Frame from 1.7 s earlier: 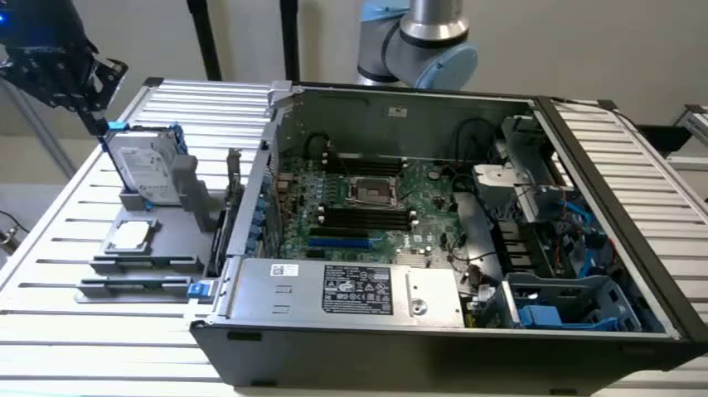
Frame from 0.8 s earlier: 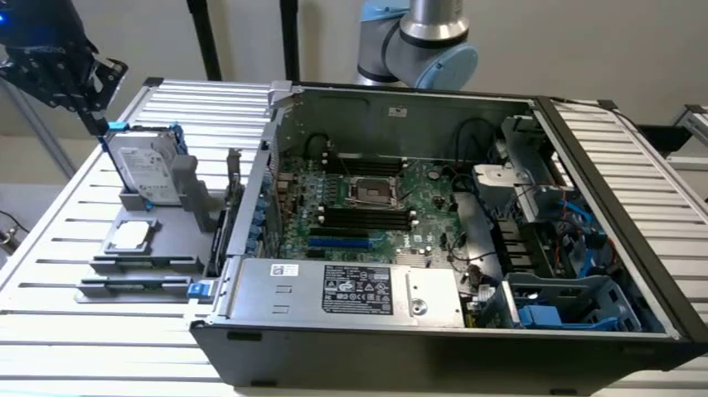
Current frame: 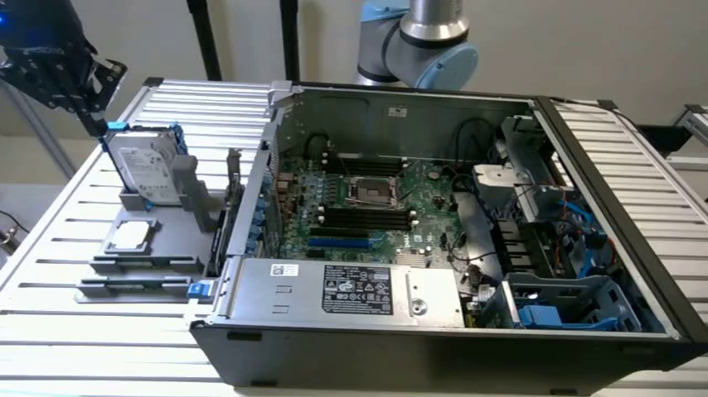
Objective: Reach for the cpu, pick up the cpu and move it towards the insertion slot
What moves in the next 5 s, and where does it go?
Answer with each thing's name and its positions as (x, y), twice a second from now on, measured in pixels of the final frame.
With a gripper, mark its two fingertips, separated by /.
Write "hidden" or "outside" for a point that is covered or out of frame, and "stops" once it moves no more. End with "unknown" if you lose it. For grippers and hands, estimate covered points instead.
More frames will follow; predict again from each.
gripper: (100, 135)/(99, 135) (93, 144)/(92, 144) (87, 155)/(86, 155) (86, 158)/(86, 158) (86, 158)/(86, 158) (87, 158)/(85, 158) (96, 159)/(76, 159) (105, 159)/(67, 159) (112, 163)/(65, 163) (115, 169)/(68, 169) (118, 174)/(72, 174)

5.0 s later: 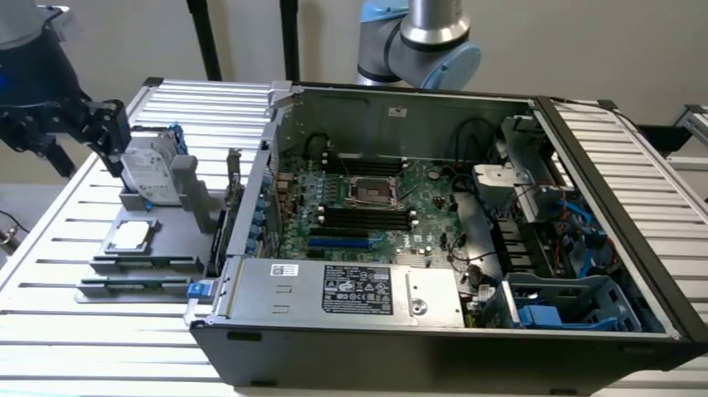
gripper: (118, 174)/(72, 174) (120, 179)/(76, 179) (123, 184)/(79, 184) (126, 189)/(82, 189) (128, 193)/(86, 193) (131, 198)/(89, 198) (135, 203)/(94, 203) (139, 208)/(97, 208) (140, 214)/(100, 214) (143, 218)/(103, 218) (143, 222)/(104, 222)

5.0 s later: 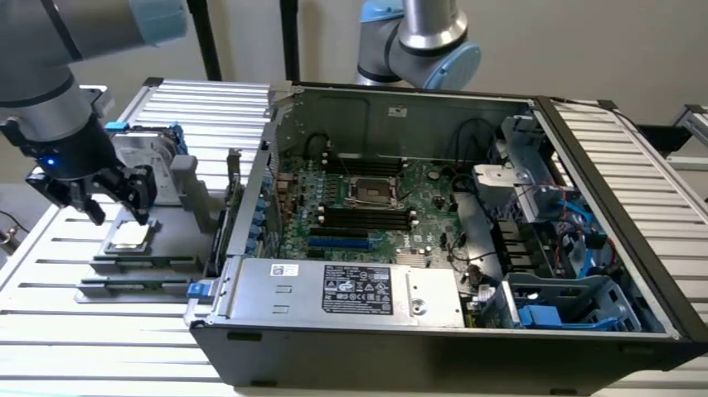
gripper: (143, 222)/(104, 222) (145, 225)/(106, 226) (147, 229)/(109, 229) (149, 232)/(111, 232) stops

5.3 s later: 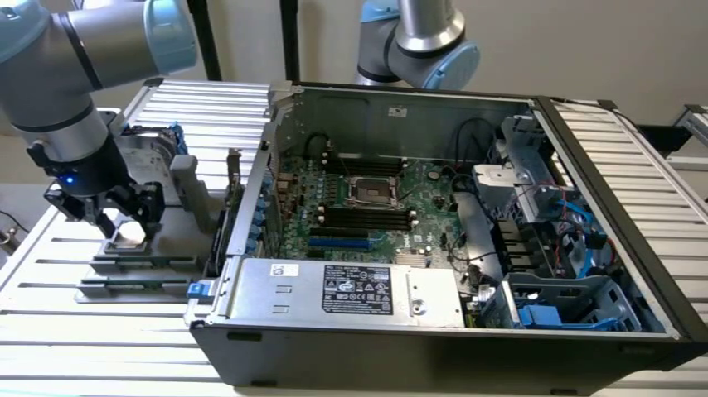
square silver CPU: (131, 234) (131, 234) (131, 234) (131, 234) (131, 234) (131, 234) (131, 233) (128, 229) (122, 221) (116, 212) (112, 203)
gripper: (150, 234)/(113, 234) (151, 234)/(113, 234) (151, 234)/(114, 234) (151, 234)/(114, 234) (151, 234)/(114, 234) (148, 235)/(118, 235) (148, 234)/(118, 234) (145, 230)/(114, 230) (140, 222)/(109, 222) (135, 212)/(102, 213) (131, 202)/(97, 202)

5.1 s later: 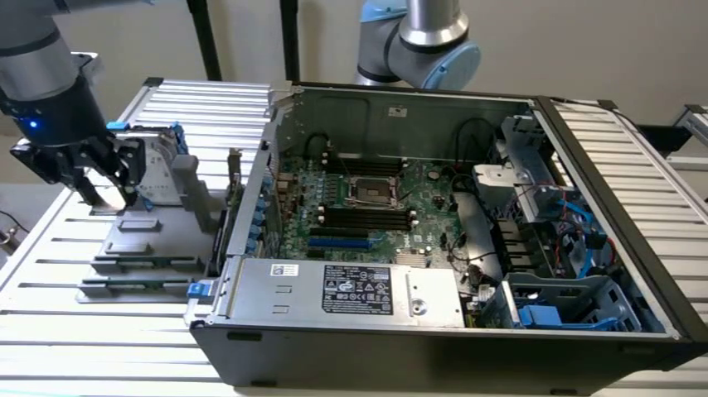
square silver CPU: (111, 201) (112, 187) (117, 176) (126, 166) (139, 156) (157, 147) (177, 139) (197, 134) (217, 132) (237, 130) (257, 129)
gripper: (131, 200)/(96, 200) (132, 190)/(97, 189) (139, 178)/(103, 178) (151, 166)/(113, 166) (166, 157)/(128, 156) (184, 149)/(145, 148) (201, 141)/(162, 140) (220, 134)/(181, 133) (240, 131)/(201, 130) (260, 129)/(221, 129) (279, 130)/(240, 129)

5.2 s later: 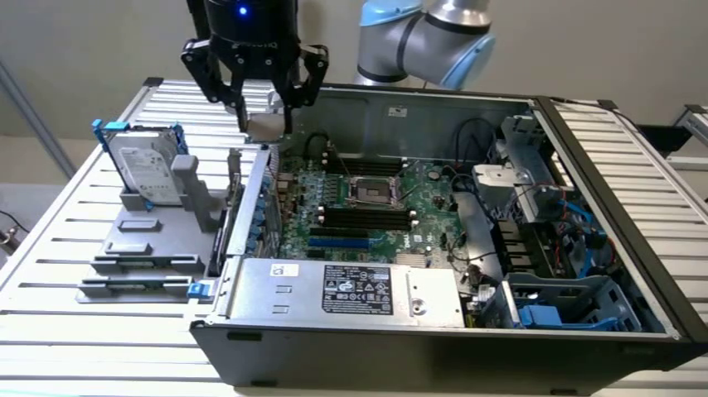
square silver CPU: (265, 128) (285, 129) (305, 130) (323, 132) (341, 134) (354, 134) (362, 133) (366, 133) (369, 131) (371, 128) (374, 125)
gripper: (287, 130)/(248, 129) (307, 131)/(268, 130) (326, 132)/(288, 131) (345, 134)/(307, 133) (363, 136)/(326, 135) (375, 137)/(339, 135) (382, 136)/(347, 135) (385, 135)/(351, 134) (387, 133)/(354, 131) (390, 130)/(357, 129) (392, 127)/(359, 126)

